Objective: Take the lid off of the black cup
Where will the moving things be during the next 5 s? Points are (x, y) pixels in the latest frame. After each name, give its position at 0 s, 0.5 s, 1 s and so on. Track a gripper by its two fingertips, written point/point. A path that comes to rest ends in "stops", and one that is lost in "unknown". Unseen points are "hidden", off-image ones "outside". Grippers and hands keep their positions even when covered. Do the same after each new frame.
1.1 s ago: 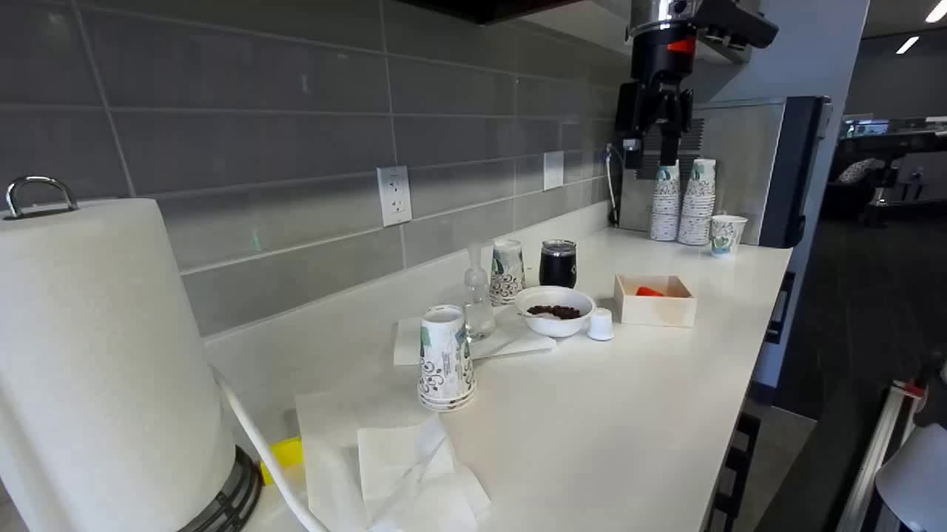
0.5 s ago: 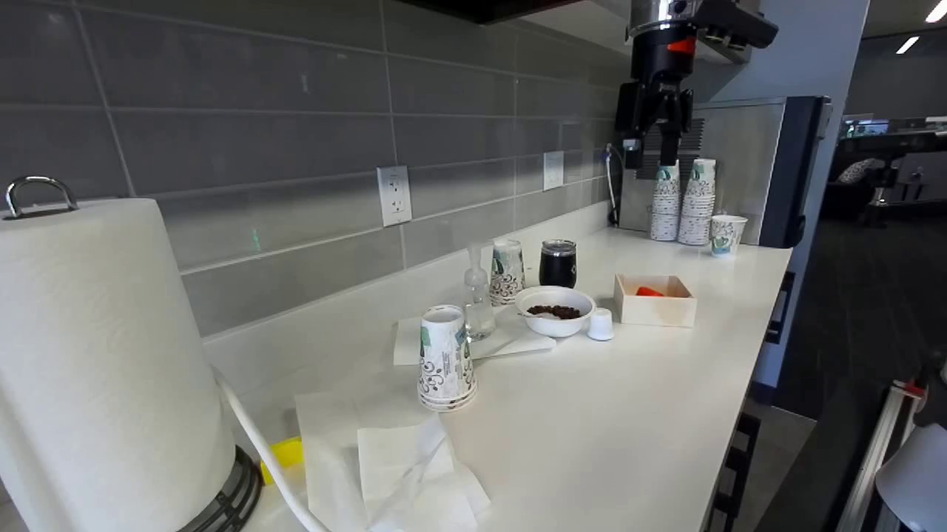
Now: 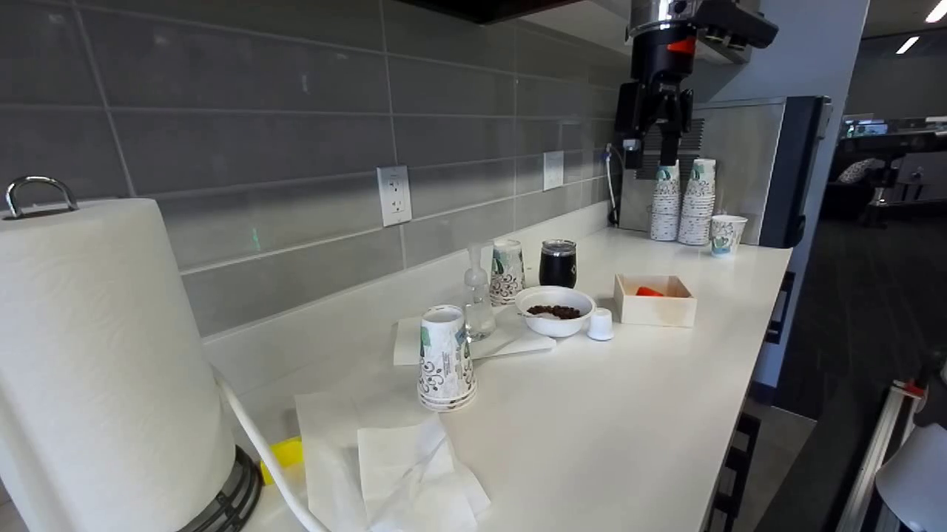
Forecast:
gripper: (667, 166)/(636, 170) (667, 167)/(636, 171) (654, 190)/(617, 195) (632, 215)/(594, 220) (607, 221)/(571, 224) (584, 228)/(550, 229) (576, 236)/(542, 238) stops

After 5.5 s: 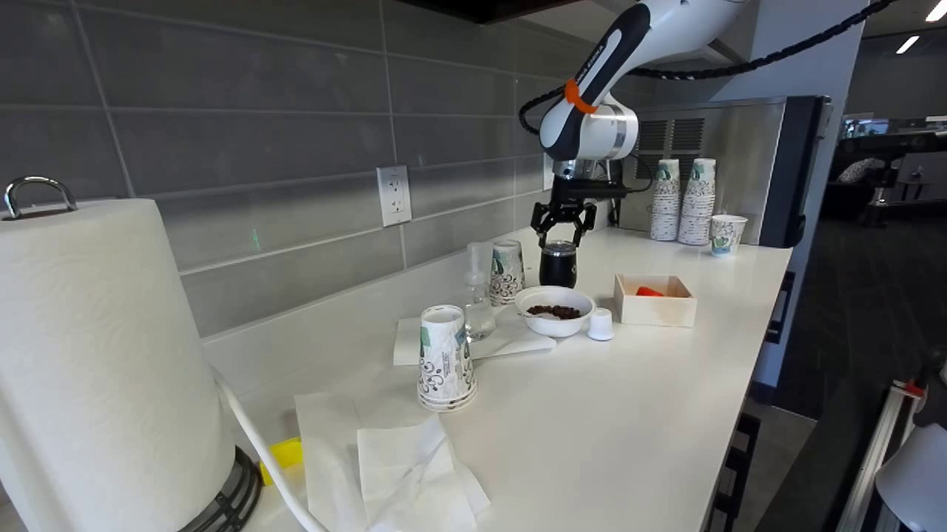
clear plastic lid: (559, 245) (559, 242) (566, 231) (588, 226) (602, 240) (601, 259) (601, 272) (603, 278) stops
gripper: (574, 245)/(544, 247) (573, 243)/(543, 244) (579, 230)/(548, 231) (605, 224)/(573, 224) (624, 238)/(592, 238) (618, 259)/(586, 258) (616, 272)/(584, 271) (622, 281)/(589, 280) (621, 276)/(586, 274) (617, 259)/(582, 255) (610, 236)/(575, 231)

